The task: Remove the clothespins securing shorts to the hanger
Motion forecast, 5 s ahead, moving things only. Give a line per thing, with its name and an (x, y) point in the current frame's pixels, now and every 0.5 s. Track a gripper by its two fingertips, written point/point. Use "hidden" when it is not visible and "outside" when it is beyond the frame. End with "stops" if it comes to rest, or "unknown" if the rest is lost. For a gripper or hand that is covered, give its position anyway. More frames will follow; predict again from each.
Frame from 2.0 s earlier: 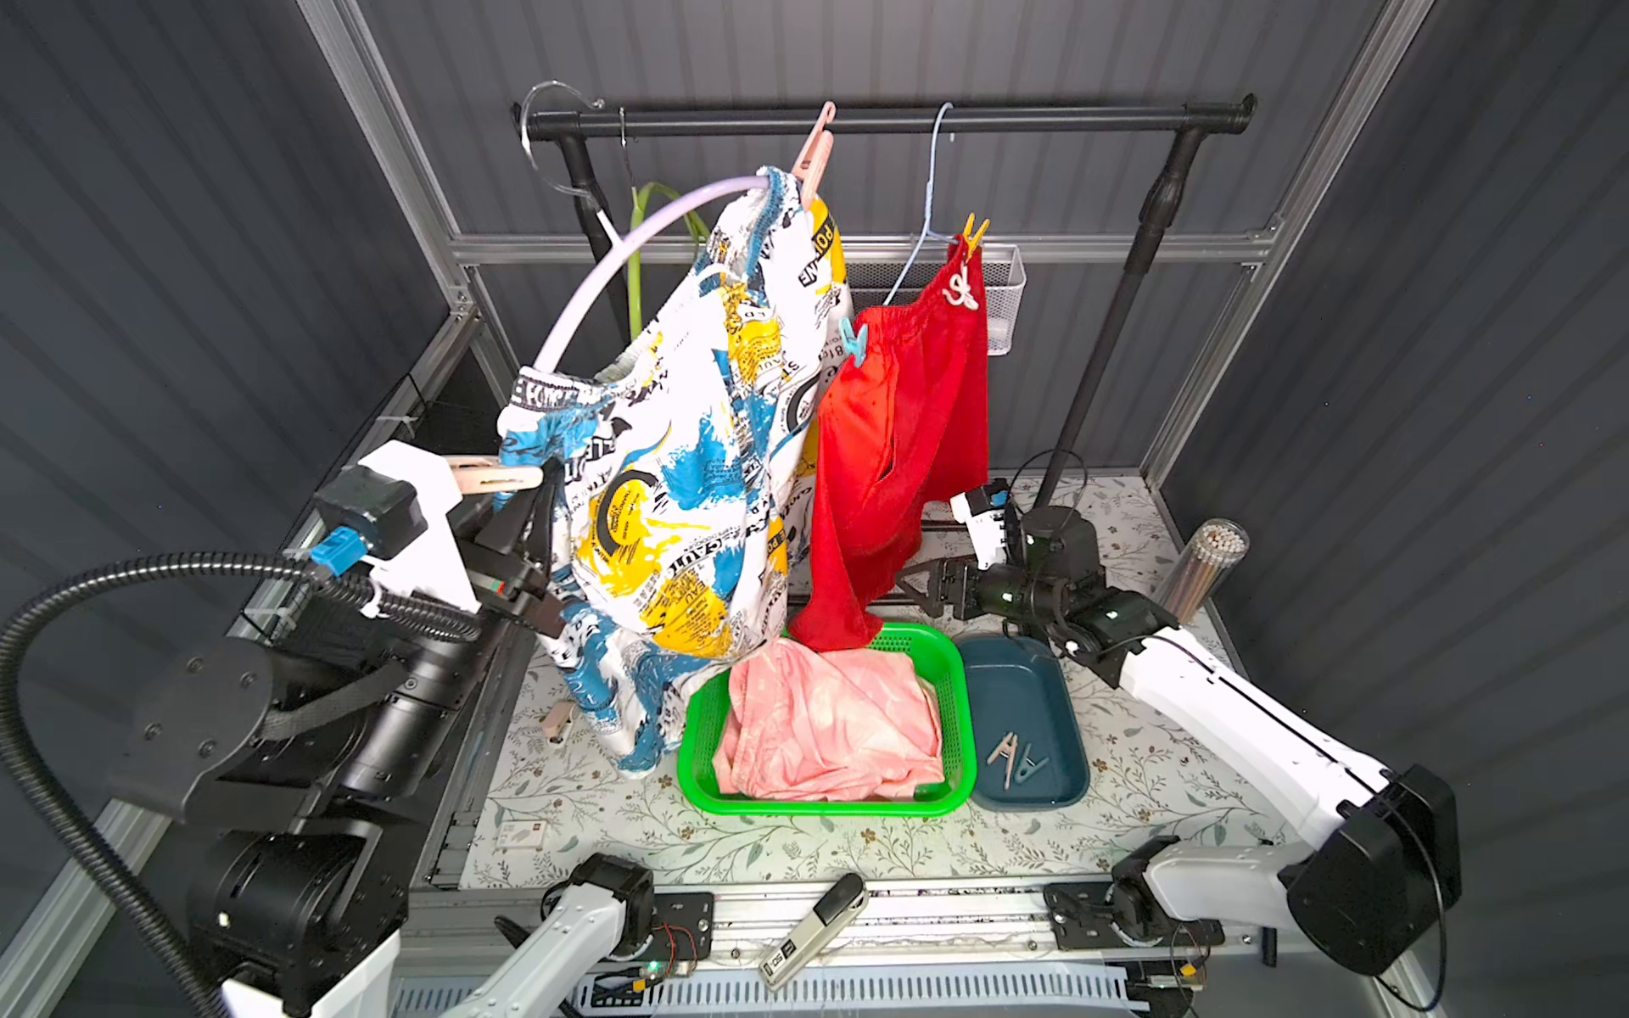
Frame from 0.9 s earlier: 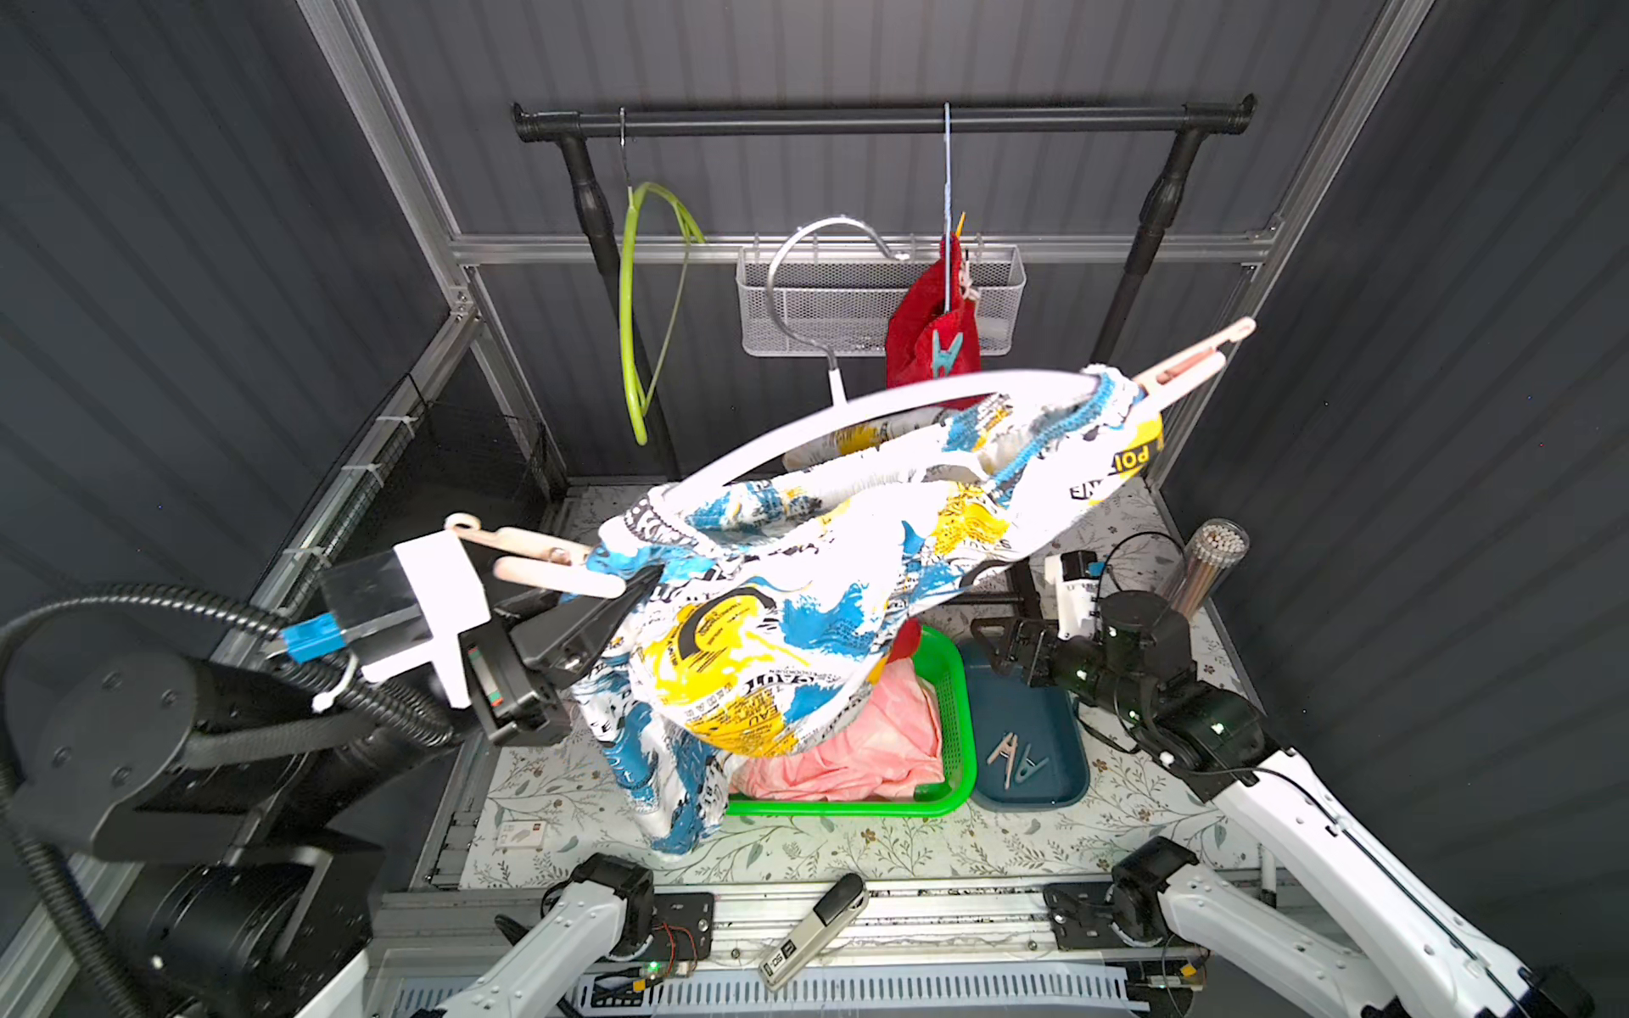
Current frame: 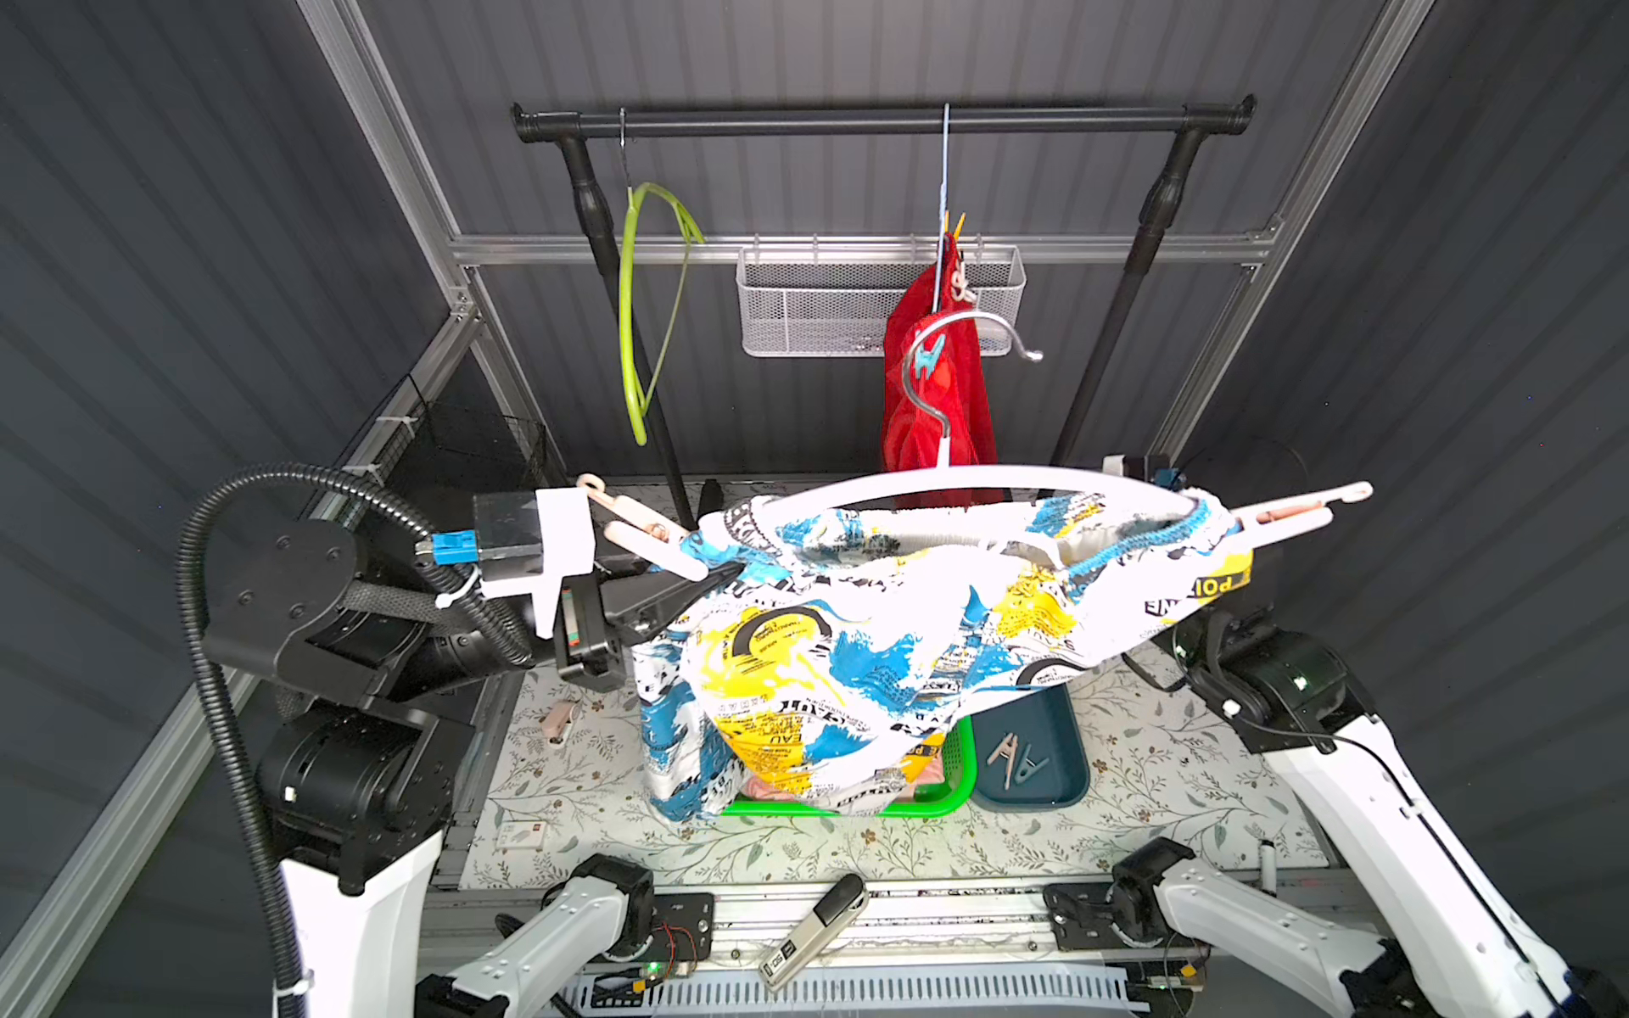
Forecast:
patterned shorts: (886, 636) (896, 611) (892, 573) (854, 577) (831, 613) (831, 643) (835, 659) stops
lilac plastic hanger: (947, 494) (954, 440) (910, 408) (852, 427) (822, 469) (840, 509) (862, 530) (876, 534) stops
pink clothespin: (1293, 517) (1217, 450) (1104, 372) (1012, 362) (957, 403) (971, 462) (995, 503) (1010, 517) (1021, 532) stops
pale pink clothespin: (644, 529) (710, 471) (704, 467) (672, 519) (654, 570) (680, 587) (712, 582) (726, 578) stops
left gripper: (743, 568)/(730, 555) (771, 499)/(758, 489) (752, 488)/(739, 478) (720, 529)/(707, 521) (700, 572)/(687, 564) (719, 594)/(708, 584) (748, 596)/(738, 586) (764, 596)/(753, 585) stops
right gripper: (1125, 598)/(1120, 631) (1100, 565)/(1095, 598) (1036, 603)/(1035, 634) (966, 633)/(968, 664) (941, 646)/(944, 675) (991, 595)/(994, 633) (1046, 523)/(1029, 558) (1038, 501)/(1019, 532) stops

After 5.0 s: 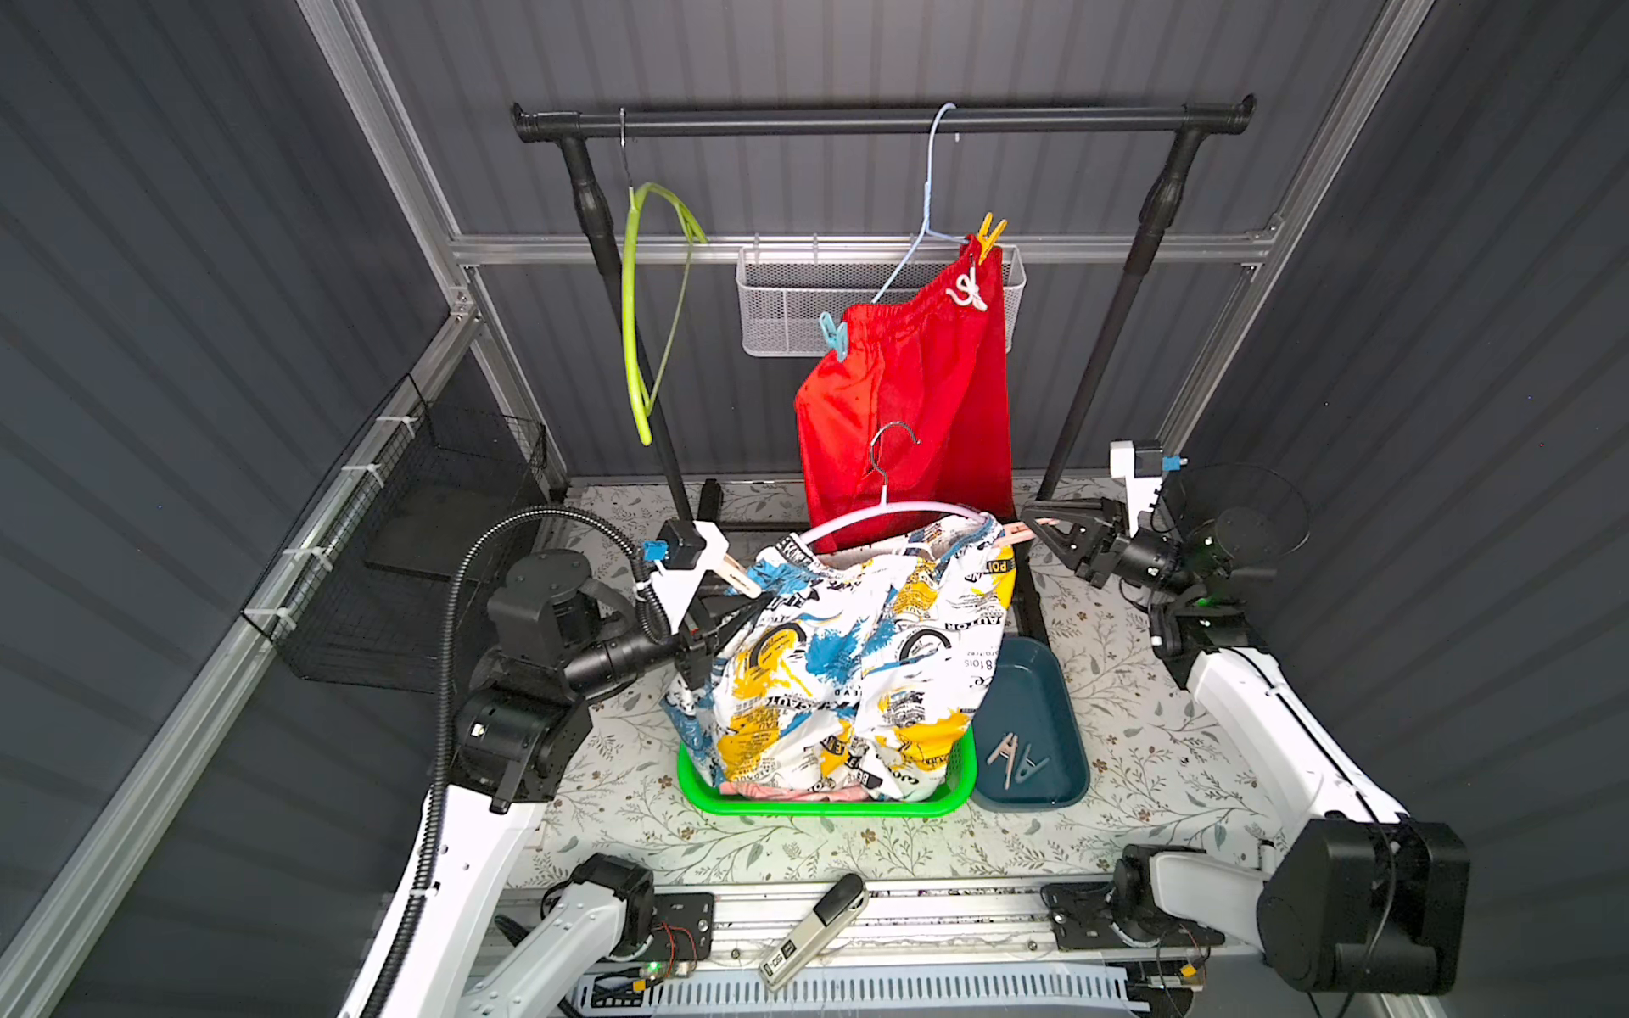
pink clothespin: (1018, 532) (1038, 519) (1049, 519) (1046, 527) (1051, 527) (1046, 542) (1026, 680) (1018, 733) (1026, 713) stops
right gripper: (1028, 504)/(1023, 522) (1028, 512)/(1018, 529) (1033, 512)/(1028, 532) (1038, 506)/(1038, 527) (1041, 506)/(1044, 527) (1051, 517)/(1051, 540) (1026, 651)/(1031, 670) (1014, 695)/(1024, 717) (1011, 633)/(1020, 662) (993, 561)/(1001, 592) (977, 564)/(985, 588)

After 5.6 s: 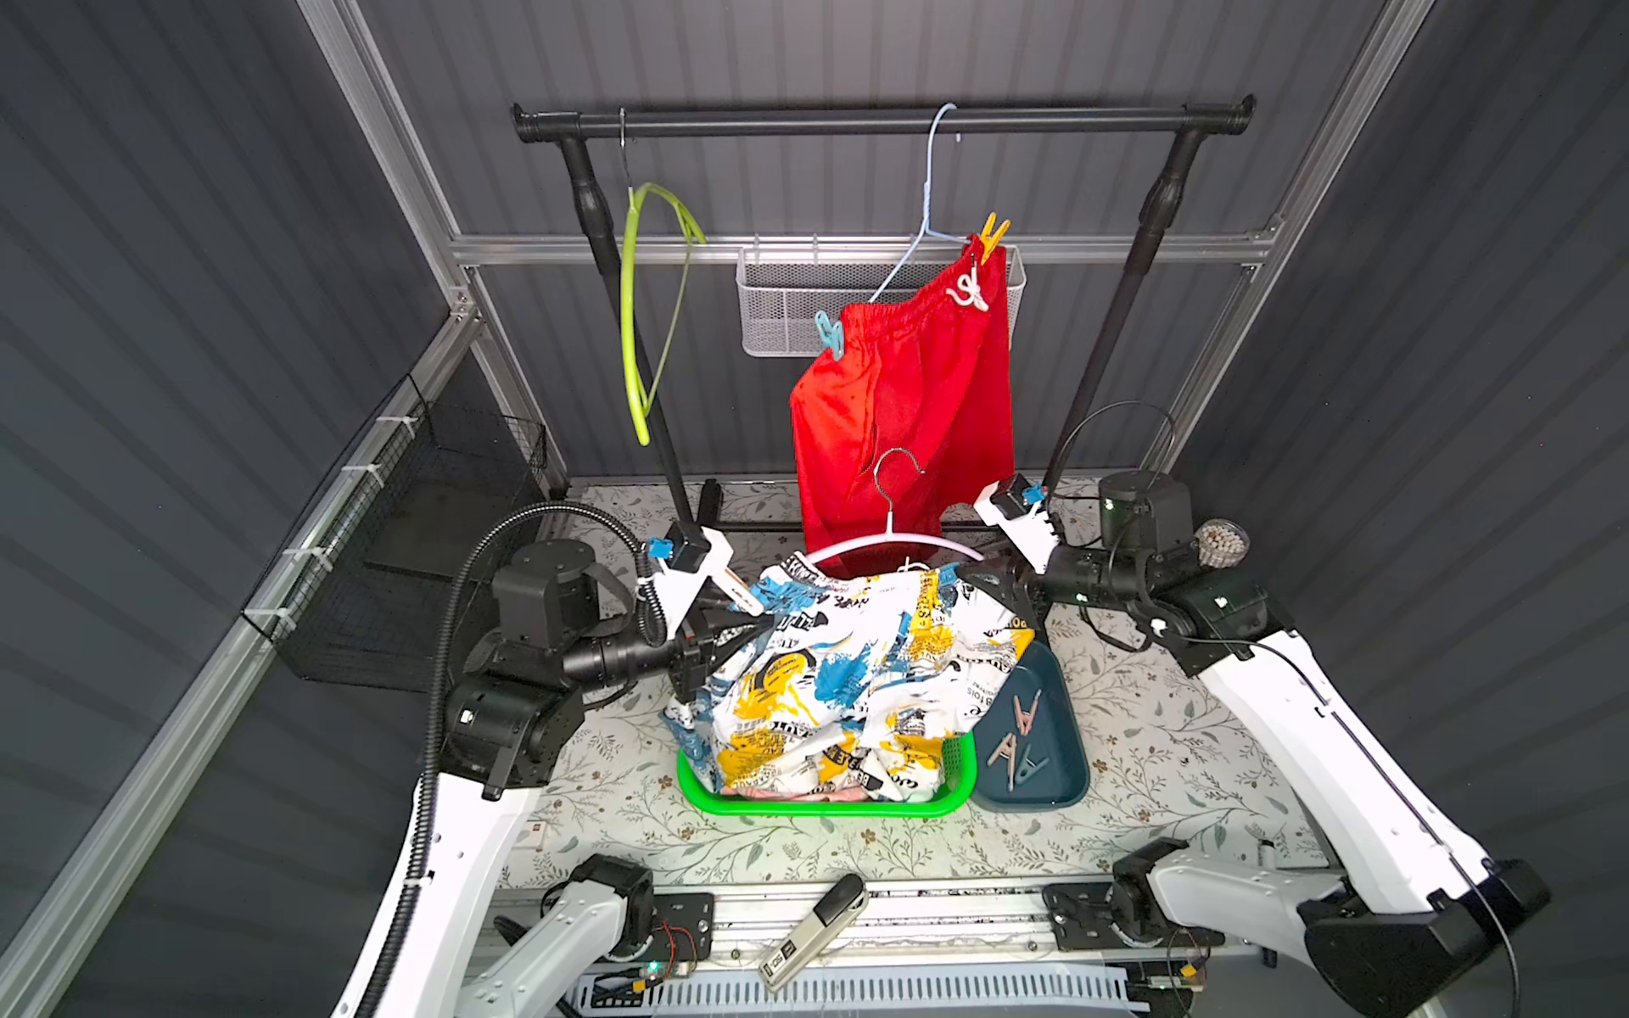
lilac plastic hanger: (886, 565) (890, 565) (904, 561) (905, 561) (902, 561) (894, 553) (884, 544) (878, 549) (874, 567) (868, 550) (860, 542)
pale pink clothespin: (738, 590) (734, 557) (733, 526) (738, 532) (742, 543) (734, 532) (724, 519) (718, 493) (736, 494) (807, 550) hidden
left gripper: (774, 621)/(766, 608) (791, 600)/(781, 587) (791, 554)/(777, 537) (775, 531)/(753, 513) (759, 521)/(732, 503) (737, 519)/(724, 499) (723, 507)/(709, 491) (732, 466)/(713, 453) (753, 479)/(737, 464) (873, 597)/(855, 582) (982, 738)/(967, 725)
right gripper: (957, 568)/(965, 583) (970, 582)/(977, 598) (988, 588)/(994, 603) (993, 588)/(998, 603) (991, 586)/(996, 602) (980, 578)/(988, 593) (967, 571)/(974, 586) (954, 580)/(962, 595) (954, 593)/(961, 608) (950, 574)/(958, 590) (944, 562)/(952, 578)

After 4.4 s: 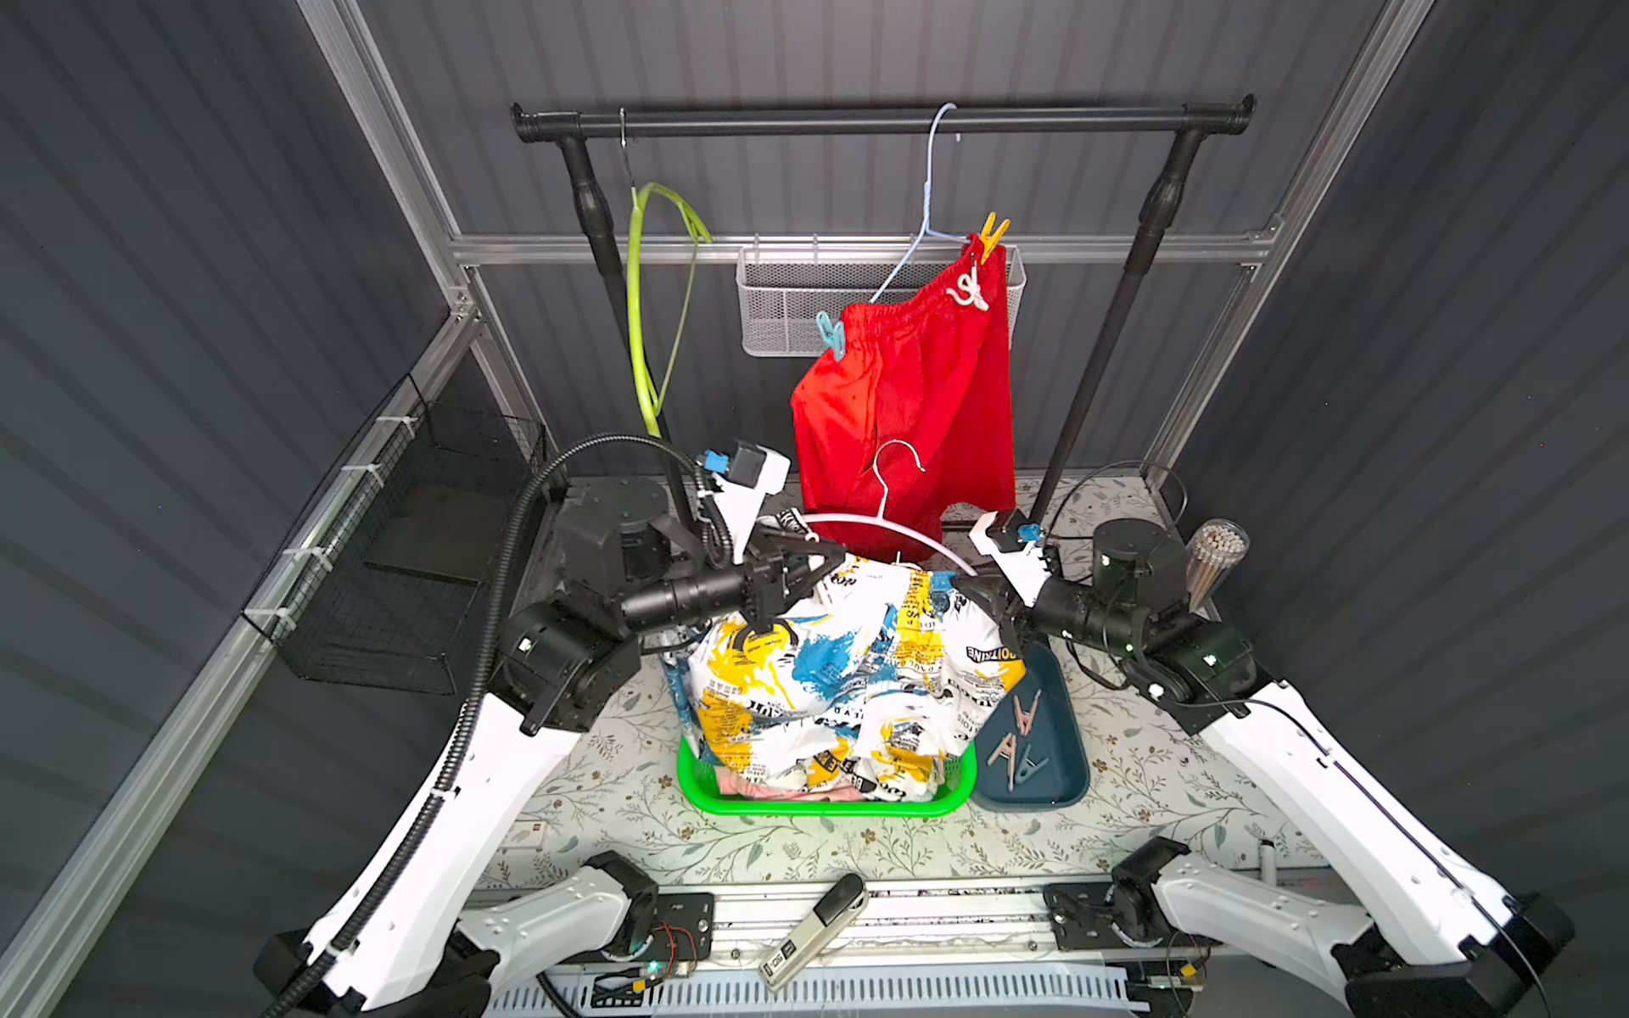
pale pink clothespin: (807, 550) hidden hidden hidden hidden (1016, 781) stops
left gripper: (843, 557)/(825, 542) (955, 706)/(939, 693) (1026, 764)/(1016, 749) (1050, 771)/(1037, 758) (1044, 776)/(1034, 750) (979, 730)/(952, 701) (857, 584)/(819, 570) (850, 544)/(812, 534) (830, 540)/(794, 534) (758, 563)/(730, 556) (710, 593)/(690, 583)
right gripper: (952, 578)/(960, 593) (946, 565)/(953, 580) (945, 563)/(953, 578) (952, 565)/(959, 580) (961, 565)/(968, 580) (969, 567)/(976, 582) (964, 580)/(972, 595) (978, 593)/(986, 609) stops

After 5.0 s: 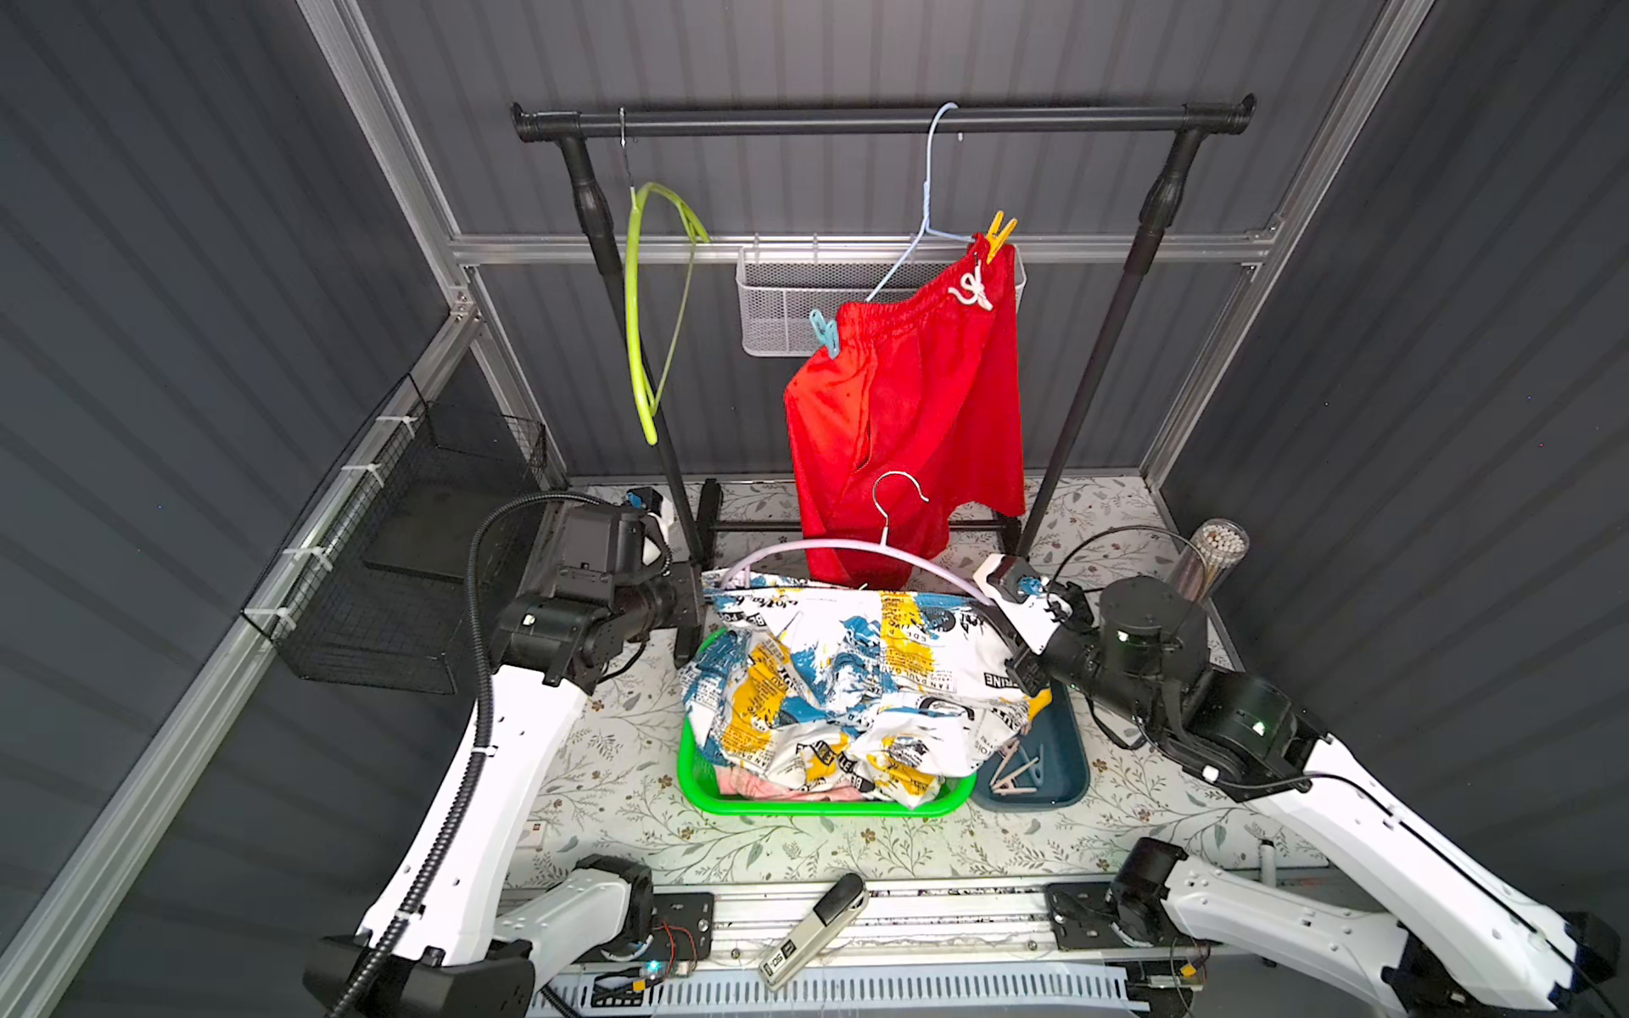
lilac plastic hanger: (868, 570) (872, 549) (869, 539) (865, 562) (853, 586) (831, 610) (789, 635) (748, 639) (736, 646) (734, 644) (725, 632)
left gripper: (710, 593)/(690, 583) (730, 604)/(719, 588) (781, 621)/(766, 603) (849, 637)/(827, 619) (833, 639)/(808, 621) (776, 618)/(756, 605) (734, 628)/(720, 617) (696, 632)/(683, 622) (680, 634)/(667, 624) stops
right gripper: (977, 606)/(985, 621) (992, 593)/(999, 608) (979, 583)/(986, 598) (974, 598)/(982, 614) (966, 609)/(973, 624) (945, 616)/(953, 632) (896, 609)/(904, 624) (848, 596)/(852, 612) (833, 597)/(832, 615) (835, 586)/(834, 606) (840, 557)/(845, 575)

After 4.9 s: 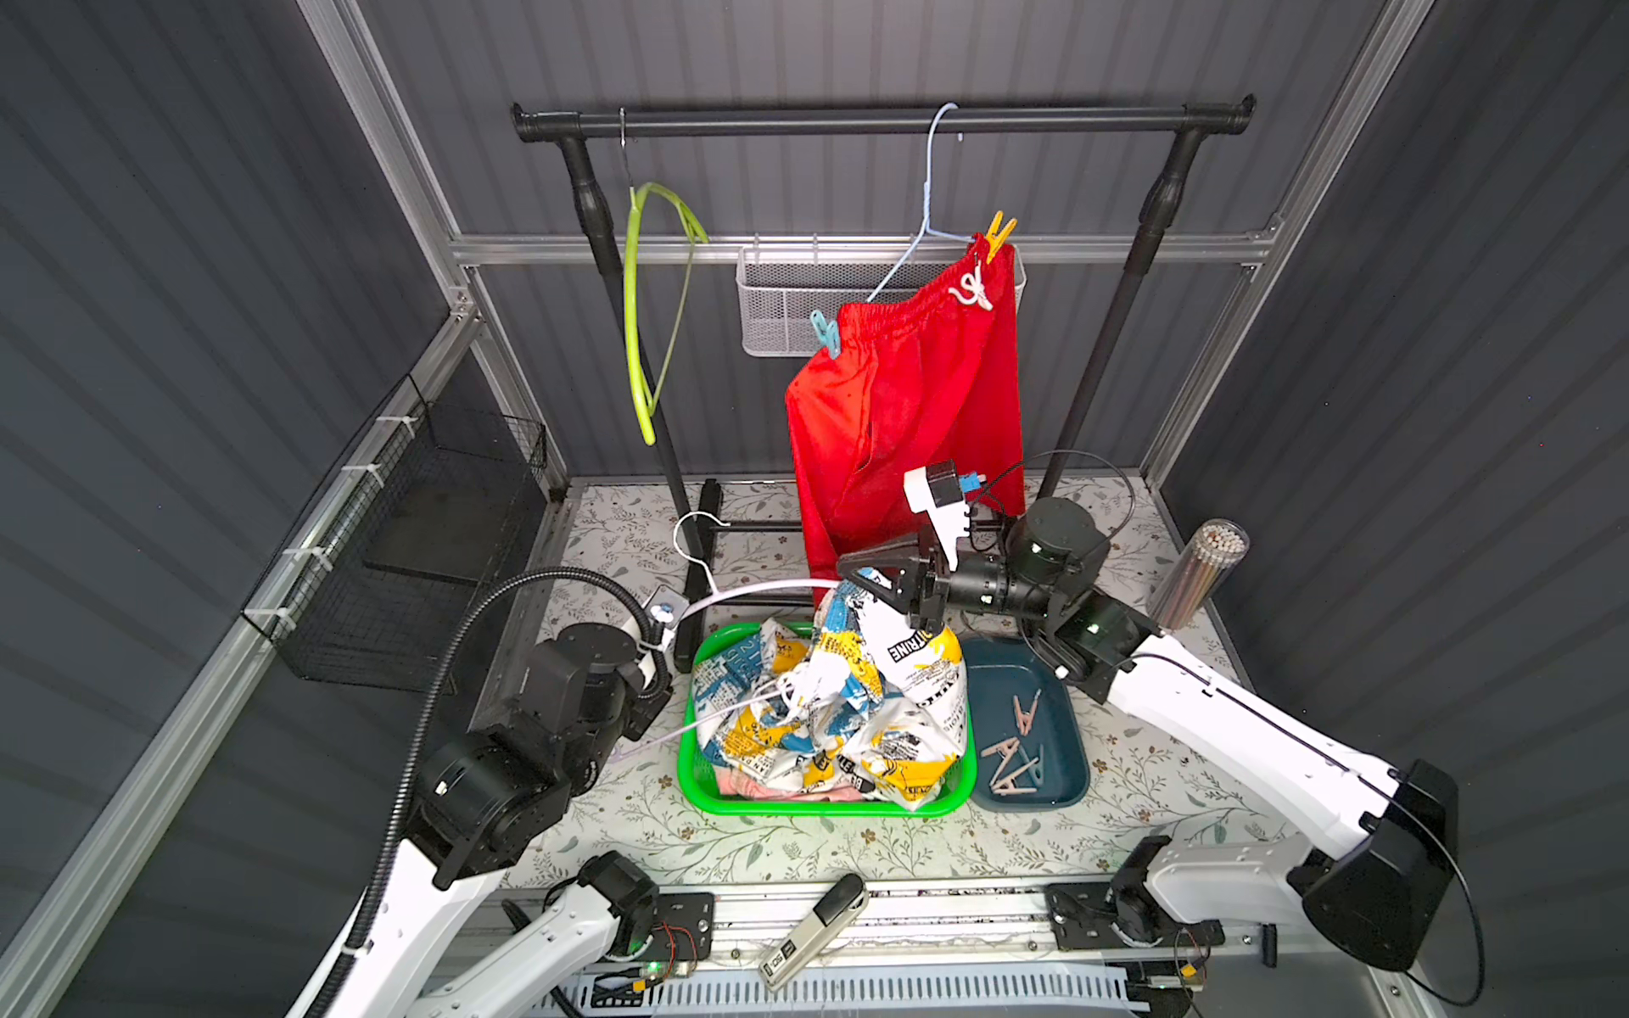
lilac plastic hanger: (725, 634) (725, 627) (695, 569) (676, 520) (682, 509) (690, 501) (697, 494) (726, 526) (770, 582) (783, 605) (792, 627)
left gripper: (672, 631)/(659, 621) (670, 624)/(657, 614) (593, 593)/(578, 585) (564, 560)/(549, 552) (571, 550)/(556, 542) (580, 542)/(564, 534) (588, 534)/(573, 527) (622, 543)/(607, 535) (711, 559)/(695, 551) (719, 584)/(698, 573) (726, 605)/(700, 590)
right gripper: (837, 557)/(843, 575) (852, 555)/(854, 573) (883, 581)/(891, 596) (826, 566)/(834, 584) (801, 596)/(816, 616) (779, 628)/(801, 651) (764, 653)/(792, 680) (868, 600)/(896, 634) (944, 526)/(962, 561) (899, 547)/(915, 571) (875, 572)/(891, 589)

